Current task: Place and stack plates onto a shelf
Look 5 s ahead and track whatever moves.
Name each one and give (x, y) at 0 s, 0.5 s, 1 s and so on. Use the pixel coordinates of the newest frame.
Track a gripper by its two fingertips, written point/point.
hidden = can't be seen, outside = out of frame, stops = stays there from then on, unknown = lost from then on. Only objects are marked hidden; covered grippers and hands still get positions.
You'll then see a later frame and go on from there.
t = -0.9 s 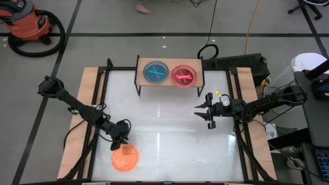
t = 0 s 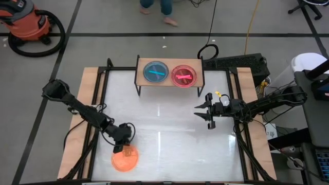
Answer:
orange translucent plate: (125, 157) (135, 141) (145, 114) (154, 81) (157, 70) (156, 72) stops
robot's left gripper: (129, 144)/(128, 146) (131, 140)/(131, 140) (146, 86)/(146, 86) (147, 60)/(147, 60) (147, 61)/(147, 61) (144, 58)/(147, 61) (135, 62)/(136, 65) (128, 79)/(129, 83) (124, 87)/(124, 91) (126, 96)/(126, 97) (128, 103)/(128, 103)
robot's right gripper: (194, 113)/(193, 108) (194, 113)/(193, 108) (194, 113)/(193, 108) (194, 113)/(193, 108) (194, 113)/(193, 108) (193, 113)/(193, 108) (196, 111)/(195, 107) (202, 107)/(202, 104) (205, 107)/(205, 107) (204, 108)/(204, 108) (203, 110)/(203, 110)

